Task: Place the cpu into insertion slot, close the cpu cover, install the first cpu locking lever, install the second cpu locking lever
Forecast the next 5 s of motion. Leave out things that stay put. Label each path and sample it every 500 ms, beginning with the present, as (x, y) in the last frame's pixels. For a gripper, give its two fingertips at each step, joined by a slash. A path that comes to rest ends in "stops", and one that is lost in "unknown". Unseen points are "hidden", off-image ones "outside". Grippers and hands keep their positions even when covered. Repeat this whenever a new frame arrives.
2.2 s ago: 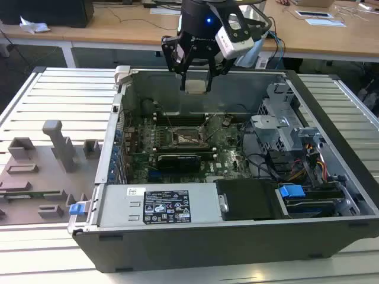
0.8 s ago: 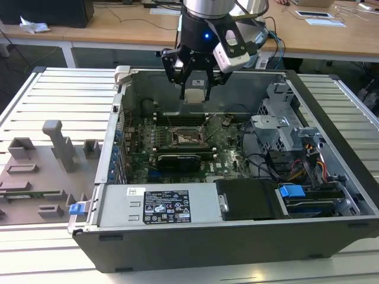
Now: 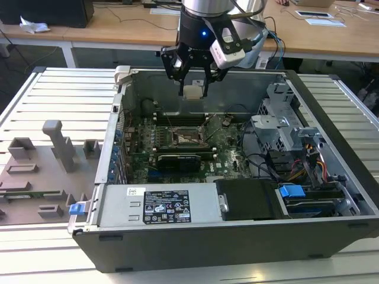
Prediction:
silver square CPU: (192, 92) (192, 95) (192, 97) (192, 99) (191, 101) (191, 102) (191, 103) (191, 105) stops
gripper: (202, 95)/(183, 94) (202, 98)/(182, 97) (202, 100)/(182, 99) (201, 102)/(182, 101) (201, 104)/(182, 103) (201, 105)/(182, 104) (201, 106)/(182, 105) (201, 107)/(182, 107) stops

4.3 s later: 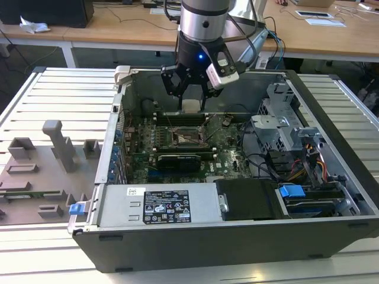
silver square CPU: (191, 106) (191, 107) (191, 108) (191, 109) (190, 110) (190, 111) (190, 112) (190, 113) (191, 115) (191, 116) (192, 118)
gripper: (200, 109)/(182, 108) (200, 110)/(182, 109) (200, 110)/(182, 110) (200, 111)/(182, 111) (200, 112)/(181, 112) (200, 113)/(181, 113) (200, 114)/(181, 114) (200, 115)/(181, 115) (199, 117)/(181, 117) (199, 119)/(181, 118) (200, 121)/(181, 120)

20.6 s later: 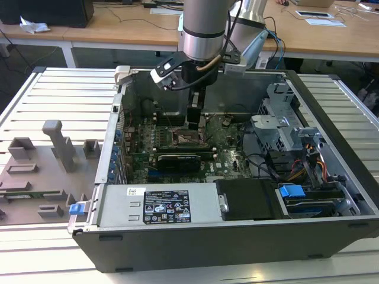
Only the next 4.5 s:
silver square CPU: (194, 121) (194, 121) (194, 121) (194, 121) (194, 121) (193, 121) (191, 122) (190, 125) (190, 127) (190, 129)
gripper: (194, 129)/(196, 117) (194, 129)/(196, 117) (194, 129)/(195, 117) (195, 129)/(194, 116) (196, 129)/(193, 116) (195, 129)/(192, 117) (193, 130)/(190, 118) (192, 133)/(190, 120) (192, 135)/(189, 123) (191, 136)/(189, 124)

